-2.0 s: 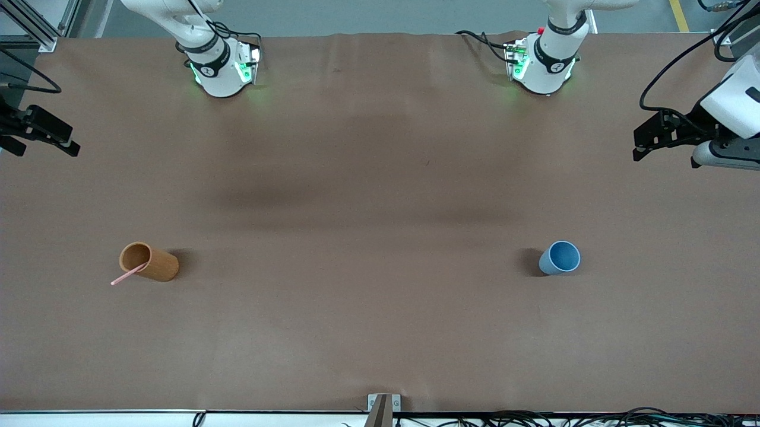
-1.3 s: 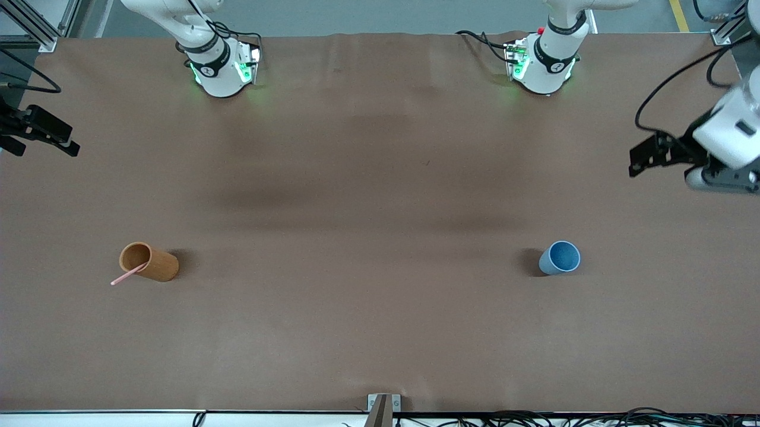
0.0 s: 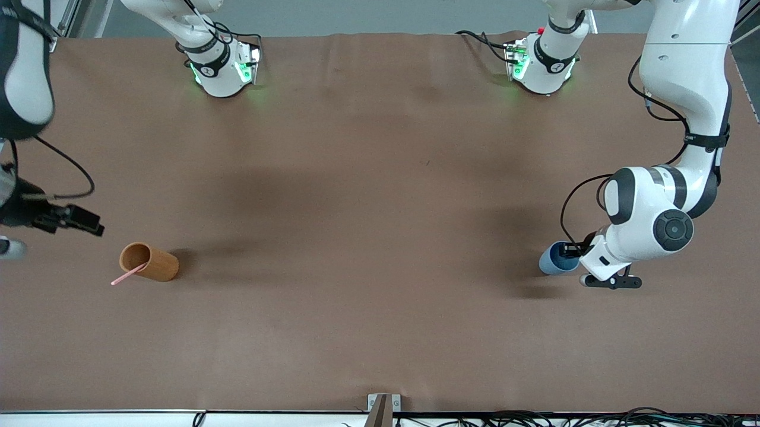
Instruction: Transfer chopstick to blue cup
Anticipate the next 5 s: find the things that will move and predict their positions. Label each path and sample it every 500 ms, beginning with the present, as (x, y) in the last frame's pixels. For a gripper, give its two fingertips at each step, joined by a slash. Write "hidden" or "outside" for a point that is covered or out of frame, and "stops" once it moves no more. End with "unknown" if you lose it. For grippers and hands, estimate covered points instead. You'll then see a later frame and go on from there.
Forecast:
pink chopstick: (133, 272) (133, 272) (133, 272) (133, 272) (133, 272) (115, 264) (91, 219) (110, 207) (231, 198) (335, 192) (390, 199)
blue cup: (559, 257) (556, 257) (489, 243) (421, 228) (402, 230) stops
robot's left gripper: (563, 254)/(583, 254) (569, 260)/(571, 260) (504, 251)/(506, 250) (429, 223)/(430, 223) (408, 226)/(409, 225) (407, 228)/(409, 227) (400, 234)/(416, 227) (466, 233)/(504, 223) (585, 211)/(630, 211) (629, 159)/(681, 163) (626, 158)/(678, 163)
robot's right gripper: (56, 228)/(99, 231) (70, 274)/(105, 277) (91, 282)/(117, 284) (104, 284)/(115, 285) (108, 284)/(113, 284) (84, 285)/(88, 285) (46, 226)/(51, 226) (70, 213)/(75, 213) (201, 195)/(205, 194) (327, 177)/(331, 177) (393, 181)/(397, 181)

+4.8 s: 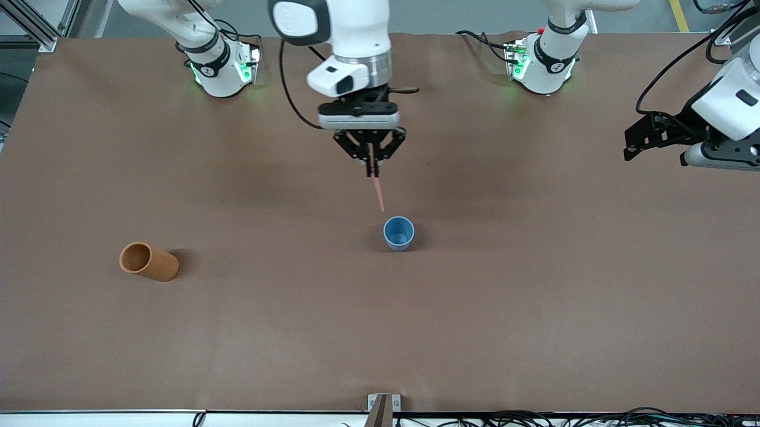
pink chopstick: (379, 191) (404, 209) stops
robot's right gripper: (371, 175)/(375, 176) (402, 192)/(406, 192) (402, 198)/(407, 198) (391, 206)/(411, 205) (351, 206)/(390, 206) (228, 218)/(275, 221) (103, 172)/(155, 176) (60, 149)/(109, 153) (51, 151)/(98, 154) (50, 153)/(98, 153) (44, 154)/(94, 152)

